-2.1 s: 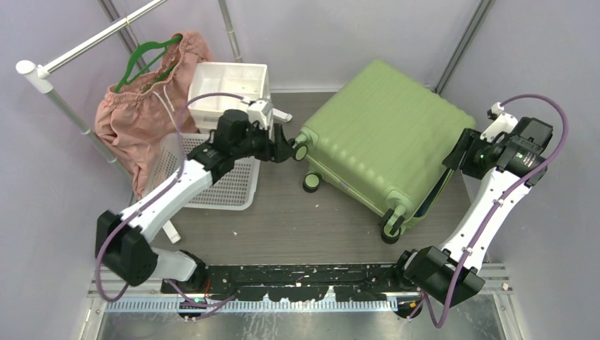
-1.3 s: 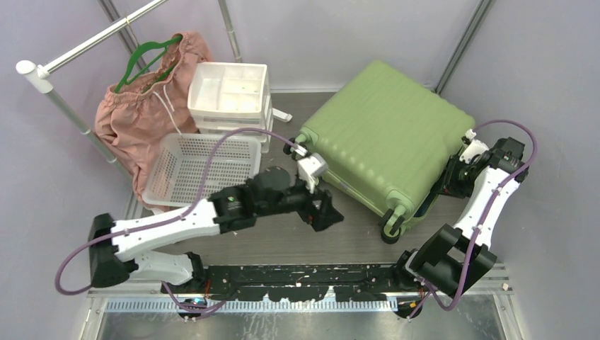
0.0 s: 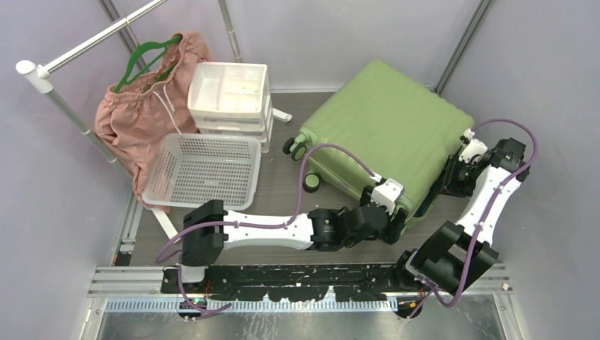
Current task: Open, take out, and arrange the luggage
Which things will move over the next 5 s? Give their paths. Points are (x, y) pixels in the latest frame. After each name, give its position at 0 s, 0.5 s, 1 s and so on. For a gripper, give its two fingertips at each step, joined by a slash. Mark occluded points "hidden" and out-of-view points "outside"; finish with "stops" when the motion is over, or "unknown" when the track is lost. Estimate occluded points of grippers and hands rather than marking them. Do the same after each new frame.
green suitcase: (382, 146) (380, 145) (375, 134) (369, 115) (363, 111) (362, 110) (362, 111) (367, 112) (373, 114) (376, 115) (378, 115)
folded white cloth: hidden hidden hidden (363, 135) (363, 135) (363, 135) (366, 139) (371, 144) (378, 149) stops
yellow striped towel: hidden hidden hidden (343, 141) (343, 141) (343, 141) (346, 144) (352, 148) (358, 153) stops
robot's left gripper: (383, 208)/(403, 222) (378, 199)/(398, 212) (366, 152)/(383, 155) (317, 78)/(326, 70) (289, 46)/(292, 33) (285, 37)/(286, 24) (280, 31)/(280, 16) (288, 35)/(289, 21) (292, 30)/(293, 15) (294, 24)/(295, 9) (296, 20)/(298, 6)
robot's right gripper: (431, 188)/(436, 190) (438, 176)/(446, 178) (437, 174)/(445, 177) (418, 163)/(435, 171) (427, 159)/(445, 177) (428, 169)/(436, 178) (436, 183)/(440, 188) (448, 201)/(451, 206) (447, 177)/(462, 198) (386, 169)/(405, 165) (343, 191)/(356, 182)

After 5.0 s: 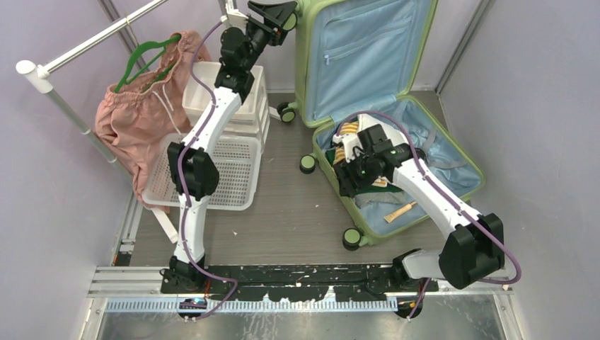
white plastic drawer organizer: (226, 104) (226, 104) (226, 104) (226, 104) (226, 104) (226, 104) (226, 104) (226, 104) (229, 105) (240, 110) (260, 117)
yellow striped towel: (361, 155) (361, 153) (362, 145) (362, 141) stops
robot's left gripper: (297, 20)/(298, 5) (301, 15)/(303, 1) (303, 20)/(304, 4) (308, 57)/(317, 38) (303, 57)/(314, 43) (276, 103)/(295, 103) (245, 111)/(258, 113) (249, 107)/(260, 108) (257, 105)/(260, 105) (270, 111)/(272, 111) (296, 117)/(298, 117)
robot's right gripper: (342, 193)/(355, 184) (343, 192)/(345, 191) (336, 180)/(338, 179) (337, 168)/(339, 168) (336, 158)/(344, 158) (340, 153)/(357, 144) (354, 168)/(369, 159) (360, 170)/(376, 163) stops

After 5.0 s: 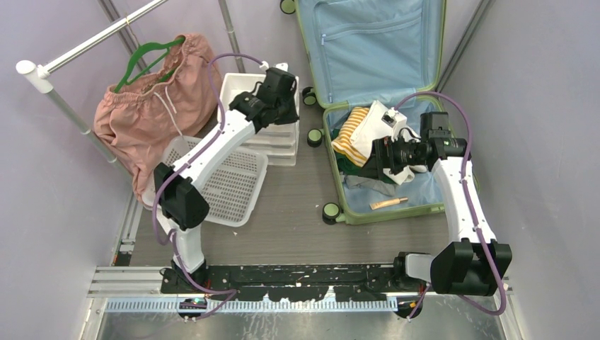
white perforated basket: (206, 180) (206, 180) (206, 180) (206, 180) (208, 182) (227, 189) (257, 198) (268, 201) stops
robot's left gripper: (294, 117)/(297, 117) (302, 116)/(319, 111) (295, 131)/(313, 134) (256, 175)/(272, 188) (255, 180)/(268, 191) (278, 194)/(286, 198) (312, 205)/(323, 208) (323, 202)/(336, 207) (310, 185)/(323, 195) (303, 188)/(317, 197) (302, 189)/(316, 198)
robot's right gripper: (359, 173)/(375, 165) (360, 173)/(376, 165) (360, 174)/(376, 165) (360, 174)/(376, 166) (360, 175)/(376, 166) (363, 175)/(379, 167) (367, 167)/(385, 159) (363, 150)/(384, 142) (349, 140)/(369, 134) (350, 138)/(367, 134) (356, 138)/(362, 137)

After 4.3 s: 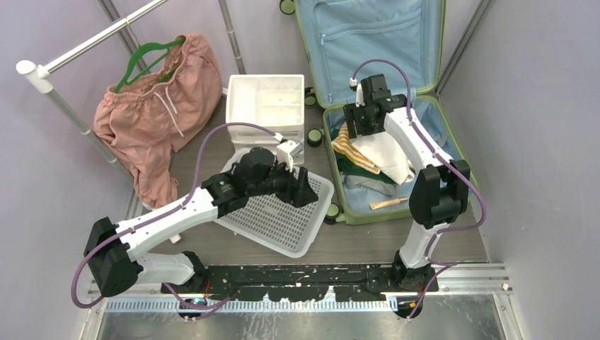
folded white cloth: (385, 144) (385, 144) (385, 145) (386, 146) (387, 149) (381, 155) (375, 161) (371, 167) (366, 172) (356, 178) (333, 187)
robot's left gripper: (304, 188)/(318, 197) (302, 189)/(316, 198) (302, 189)/(316, 197) (302, 187)/(318, 194) (302, 176)/(316, 175) (310, 171)/(321, 163) (325, 179)/(336, 169) (331, 171)/(341, 160) (340, 170)/(349, 158) (339, 171)/(340, 171) (307, 183)/(308, 183)
robot's right gripper: (350, 137)/(368, 133) (356, 137)/(362, 136) (351, 138)/(364, 135) (355, 139)/(357, 138) (362, 137)/(363, 137) (354, 155)/(354, 155) (351, 166)/(351, 166) (349, 176)/(349, 175) (345, 184)/(346, 183) (345, 194)/(348, 187) (358, 179)/(367, 169)

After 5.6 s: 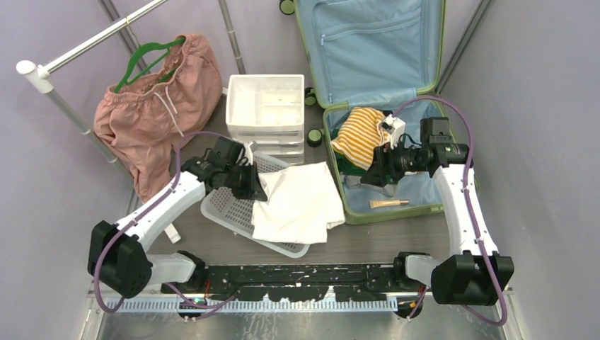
folded white cloth: (297, 203) (277, 205) (269, 206) stops
yellow striped towel: (362, 140) (362, 140) (362, 140) (362, 140) (362, 140) (362, 140) (362, 140) (363, 140) (366, 142) (359, 150) (350, 158)
robot's left gripper: (264, 198)/(265, 198) (250, 191)/(251, 191) (230, 180)/(246, 184) (237, 164)/(257, 165) (250, 163)/(266, 159) (254, 163)/(268, 157) (262, 162)/(273, 155) (271, 161)/(279, 152) (291, 166)/(298, 157) (311, 168)/(320, 159) (316, 168)/(327, 159)
robot's right gripper: (361, 180)/(373, 171) (362, 180)/(374, 172) (362, 181)/(375, 172) (358, 170)/(374, 157) (349, 166)/(362, 146) (352, 165)/(363, 147) (358, 158)/(364, 150) (360, 159)/(366, 151) (365, 155)/(367, 153) (357, 160)/(358, 159) (342, 165)/(343, 165)

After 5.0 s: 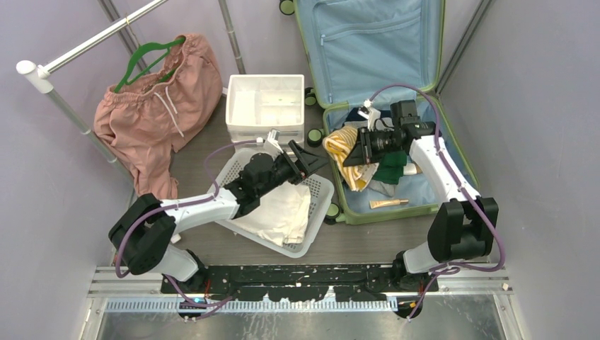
yellow striped towel: (351, 158) (344, 162) (342, 163) (342, 164) (343, 164) (343, 166) (339, 174) (316, 189) (297, 199) (286, 200) (274, 202)
robot's left gripper: (317, 168)/(328, 159) (316, 169)/(328, 161) (320, 170)/(332, 162) (319, 174)/(331, 167) (328, 171)/(338, 165) (332, 171)/(333, 171) (323, 176)/(324, 176) (293, 188)/(294, 187) (267, 194)/(268, 194) (250, 188)/(254, 190) (226, 165)/(249, 174)
robot's right gripper: (343, 164)/(345, 164) (333, 170)/(336, 170) (331, 172)/(339, 172) (339, 169)/(344, 168) (348, 166)/(355, 165) (354, 167)/(361, 165) (362, 168)/(370, 166) (364, 170)/(373, 168) (365, 171)/(375, 168) (366, 171)/(376, 168) (370, 172)/(383, 165)

